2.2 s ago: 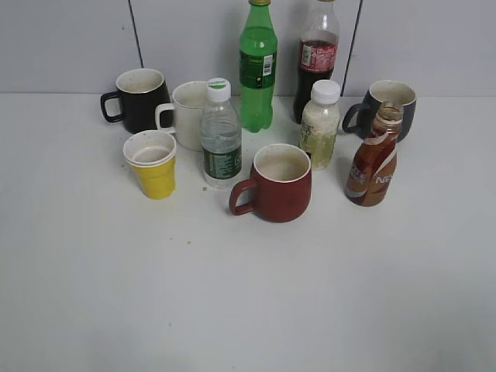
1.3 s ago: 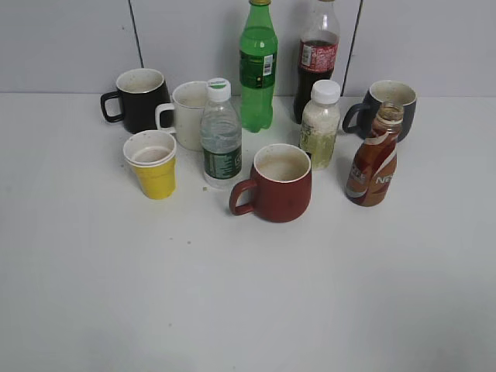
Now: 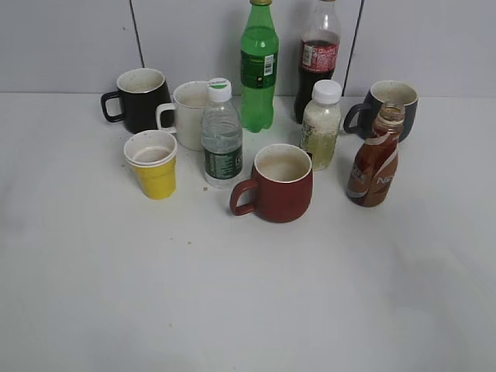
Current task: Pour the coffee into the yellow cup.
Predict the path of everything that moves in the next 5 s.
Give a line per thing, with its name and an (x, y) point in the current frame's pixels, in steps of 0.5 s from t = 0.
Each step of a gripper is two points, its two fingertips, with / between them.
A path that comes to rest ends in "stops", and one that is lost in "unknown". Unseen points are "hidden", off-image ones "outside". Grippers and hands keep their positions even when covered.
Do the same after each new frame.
yellow paper cup: (152, 164) (152, 164) (152, 164) (152, 164) (152, 164) (153, 162) (152, 155) (144, 144) (127, 144) (125, 166) (135, 190)
robot's left gripper: outside (7, 103)/(26, 104) (67, 180)/(83, 185) (103, 177)/(133, 195) (134, 166)/(159, 185) (156, 158)/(181, 176) (161, 152)/(179, 164) (158, 133)/(173, 142) (142, 141)/(158, 151) (135, 172)/(150, 183) (155, 187)/(169, 200)
robot's right gripper: outside (450, 89)/outside (388, 146)/(435, 134) (371, 190)/(413, 176) (371, 189)/(413, 177) (374, 188)/(416, 177) (374, 188)/(417, 177) (374, 187)/(417, 177) (360, 197)/(401, 187) (351, 183)/(389, 176) (342, 153)/(380, 147)

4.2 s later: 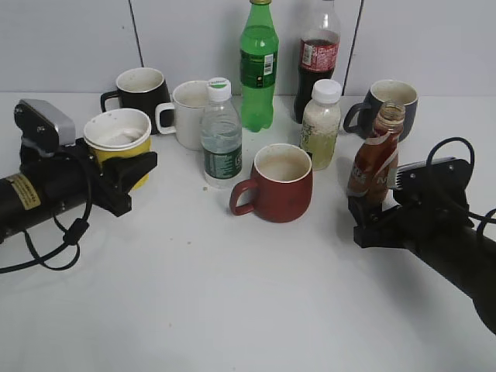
yellow paper cup: (120, 150) (129, 177) (140, 193) (153, 199) (153, 198) (164, 191) (188, 174) (215, 156) (231, 157) (242, 167) (244, 173)
brown Nescafe coffee bottle: (374, 157) (370, 154) (368, 149) (367, 145) (366, 143) (376, 133) (366, 103) (326, 80) (303, 81) (297, 83) (294, 84)
robot's left gripper: (136, 149)/(152, 159) (143, 181)/(157, 193) (163, 190)/(176, 205) (172, 195)/(185, 210) (171, 193)/(184, 208) (173, 190)/(186, 205) (204, 168)/(218, 182) (237, 156)/(251, 172) (252, 152)/(265, 168) (263, 163)/(276, 180) (266, 168)/(278, 187)
robot's right gripper: (352, 201)/(391, 191) (348, 165)/(387, 159) (340, 166)/(377, 160) (340, 164)/(373, 159) (340, 162)/(371, 157) (353, 164)/(387, 158) (341, 132)/(376, 115) (305, 118)/(333, 88) (298, 109)/(317, 69) (297, 98)/(309, 54) (299, 93)/(306, 49)

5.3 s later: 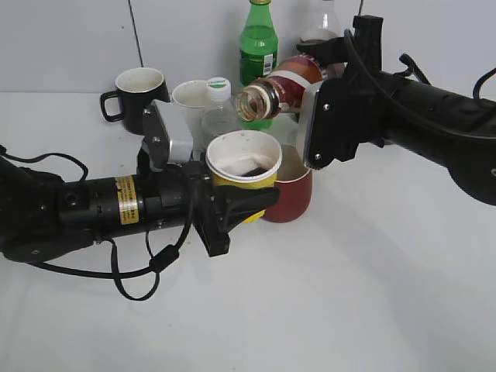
yellow paper cup: (243, 177) (239, 182) (237, 186) (238, 189) (239, 190) (239, 190) (239, 190) (239, 190) (238, 188) (232, 179) (186, 146)
brown Nescafe coffee bottle: (293, 85) (292, 87) (291, 90) (289, 94) (288, 95) (288, 95) (288, 96) (288, 97) (290, 92) (296, 74) (314, 62)
robot's left gripper: (264, 175)/(276, 193) (260, 182)/(272, 201) (261, 183)/(272, 202) (262, 187)/(273, 207) (263, 188)/(273, 208) (263, 188)/(273, 208) (263, 188)/(273, 208) (263, 188)/(273, 209) (263, 188)/(273, 209) (257, 177)/(269, 195) (210, 138)/(223, 152)
robot's right gripper: (299, 93)/(305, 49) (300, 93)/(304, 49) (301, 92)/(303, 49) (302, 92)/(302, 49) (303, 92)/(301, 50) (302, 90)/(301, 48) (302, 91)/(301, 49) (302, 90)/(300, 49) (301, 91)/(301, 49) (295, 86)/(306, 41) (289, 72)/(322, 42)

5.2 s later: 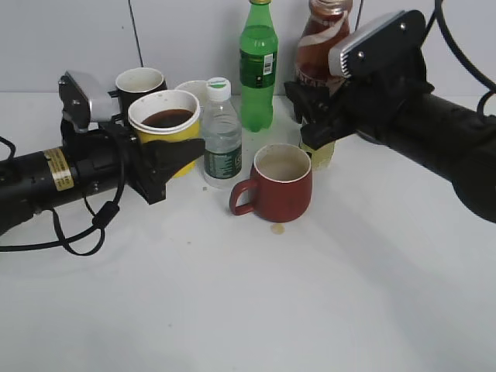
yellow paper cup: (167, 133) (148, 144) (152, 155) (159, 163) stops
brown Nescafe coffee bottle: (321, 59) (383, 95) (394, 116) (386, 128) (385, 130) (380, 140) (372, 145) (367, 152) (370, 158) stops
robot's left gripper: (188, 132)/(201, 144) (159, 145)/(174, 154) (163, 153)/(178, 161) (173, 162)/(187, 171) (169, 165)/(191, 178) (163, 170)/(189, 185) (142, 183)/(170, 194) (121, 183)/(152, 193) (80, 169)/(116, 176) (18, 148)/(64, 150) outside
robot's right gripper: (295, 87)/(329, 64) (362, 133)/(400, 123) (357, 155)/(393, 147) (356, 155)/(390, 146) (356, 155)/(390, 146) (352, 168)/(386, 159) (344, 168)/(376, 163) (340, 175)/(376, 169) (351, 196)/(389, 190) (376, 223)/(417, 216) (441, 232)/(492, 220)

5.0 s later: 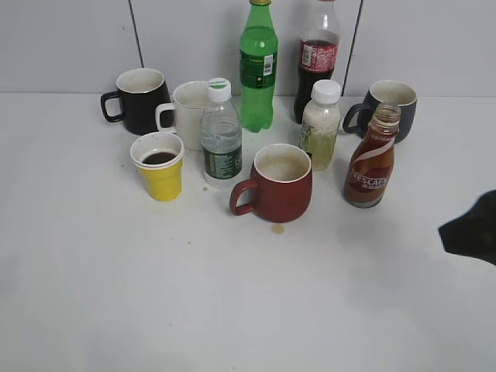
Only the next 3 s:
robot's right gripper: (452, 234)/outside outside outside outside outside stops

